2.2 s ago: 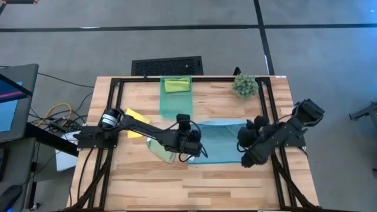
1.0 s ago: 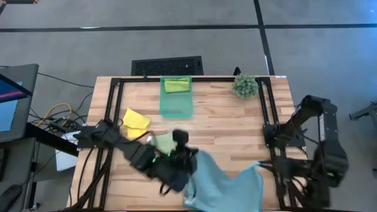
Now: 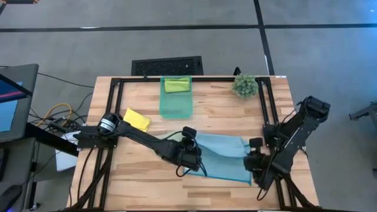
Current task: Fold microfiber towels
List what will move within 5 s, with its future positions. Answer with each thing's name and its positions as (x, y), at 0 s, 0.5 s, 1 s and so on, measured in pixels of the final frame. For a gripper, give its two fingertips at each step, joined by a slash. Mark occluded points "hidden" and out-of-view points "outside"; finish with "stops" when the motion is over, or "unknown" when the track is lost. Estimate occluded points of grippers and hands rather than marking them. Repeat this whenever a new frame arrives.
blue microfiber towel: (219, 157) (220, 162) (220, 162) (218, 148) (217, 149) (217, 152) (216, 154) (216, 155) stops
robot's left gripper: (193, 140)/(193, 140) (195, 134)/(195, 134) (192, 160)/(192, 160) (189, 114)/(189, 114) (190, 140)/(190, 140) (189, 154)/(189, 154) (188, 162)/(188, 162) (189, 168)/(189, 168) (189, 171)/(189, 171) (190, 173)/(190, 173) (189, 166)/(188, 170)
robot's right gripper: (248, 154)/(248, 153) (244, 140)/(244, 139) (244, 163)/(244, 163) (245, 121)/(245, 120) (245, 137)/(245, 137) (244, 154)/(244, 153) (244, 161)/(244, 160) (246, 166)/(246, 163) (249, 168)/(248, 165) (250, 174)/(248, 166) (249, 175)/(248, 169)

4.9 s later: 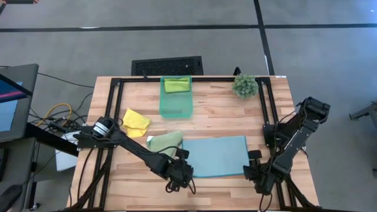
robot's left gripper: (187, 168)/(186, 172) (193, 171)/(192, 172) (186, 168)/(186, 168) (184, 165)/(184, 165) (191, 154)/(191, 154) (187, 148)/(188, 148) (181, 138)/(181, 138) (184, 142)/(184, 142) (181, 141)/(181, 141) (186, 145)/(186, 145) (186, 144)/(186, 144)
robot's right gripper: (251, 176)/(249, 168) (244, 170)/(244, 169) (245, 166)/(244, 165) (243, 166)/(243, 165) (238, 160)/(238, 160) (244, 165)/(244, 164) (238, 144)/(238, 144) (238, 133)/(238, 132) (234, 154)/(234, 153) (238, 155)/(238, 154) (251, 169)/(250, 167)

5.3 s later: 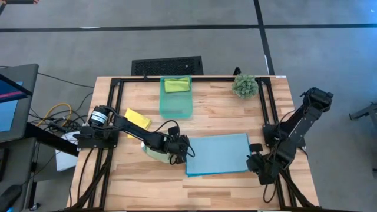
robot's left gripper: (186, 144)/(186, 144) (186, 144)/(186, 144) (186, 142)/(187, 145) (188, 144)/(189, 148) (188, 144)/(189, 148) (188, 143)/(189, 149) (188, 143)/(189, 149) (188, 137)/(190, 144) (191, 142)/(192, 148) (192, 143)/(193, 150) (195, 153)/(195, 160)
robot's right gripper: (252, 169)/(251, 164) (252, 169)/(251, 165) (253, 168)/(253, 167) (253, 169)/(252, 165) (253, 171)/(252, 168) (254, 172)/(253, 168) (255, 171)/(254, 169) (250, 156)/(250, 156) (259, 163)/(259, 163) (260, 170)/(259, 168) (256, 168)/(255, 164)

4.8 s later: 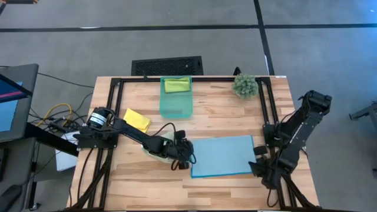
blue microfiber towel: (222, 157) (222, 157) (222, 157) (222, 157) (221, 158) (220, 157) (217, 153) (213, 151) (213, 151) (214, 151) (213, 146)
robot's left gripper: (192, 146)/(193, 153) (192, 161)/(191, 167) (199, 162)/(198, 166) (192, 168)/(192, 170) (198, 168)/(197, 169) (193, 167)/(193, 168) (195, 153)/(195, 155) (189, 160)/(189, 162) (194, 160)/(194, 162) (198, 174)/(198, 176) (198, 181)/(196, 183)
robot's right gripper: (259, 171)/(258, 166) (254, 167)/(254, 166) (252, 169)/(252, 167) (257, 171)/(256, 170) (257, 167)/(257, 166) (246, 156)/(246, 156) (238, 139)/(238, 139) (238, 139)/(238, 139) (226, 149)/(226, 148) (222, 188)/(218, 180) (221, 181)/(219, 176)

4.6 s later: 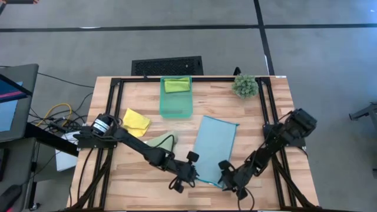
blue microfiber towel: (214, 151) (213, 144) (216, 145) (217, 146) (218, 150) (219, 154) (219, 145) stops
robot's left gripper: (199, 176)/(199, 178) (198, 181)/(196, 184) (200, 174)/(198, 180) (199, 174)/(198, 175) (200, 182)/(200, 182) (205, 169)/(205, 169) (203, 139)/(203, 139) (199, 152)/(199, 152) (202, 171)/(202, 171) (203, 164)/(203, 164) (201, 147)/(201, 147)
robot's right gripper: (223, 190)/(218, 182) (223, 176)/(222, 173) (231, 175)/(231, 174) (232, 176)/(231, 174) (236, 180)/(236, 179) (238, 166)/(238, 165) (234, 135)/(235, 135) (233, 147)/(233, 146) (240, 166)/(240, 166) (236, 160)/(236, 159) (234, 139)/(234, 139)

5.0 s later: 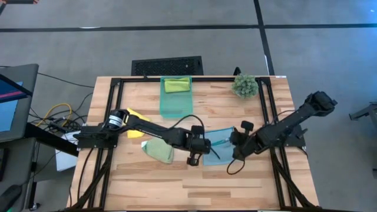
robot's left gripper: (201, 147)/(201, 147) (203, 155)/(203, 155) (200, 141)/(200, 141) (200, 138)/(200, 138) (199, 135)/(199, 138) (202, 134)/(202, 138) (202, 135)/(201, 137) (202, 138)/(202, 138) (202, 135)/(202, 136) (202, 134)/(202, 136) (204, 138)/(204, 138)
robot's right gripper: (234, 139)/(234, 139) (232, 141)/(232, 140) (231, 135)/(231, 134) (231, 135)/(231, 134) (229, 131)/(230, 128) (228, 131)/(231, 125) (229, 131)/(231, 126) (229, 133)/(231, 128) stops

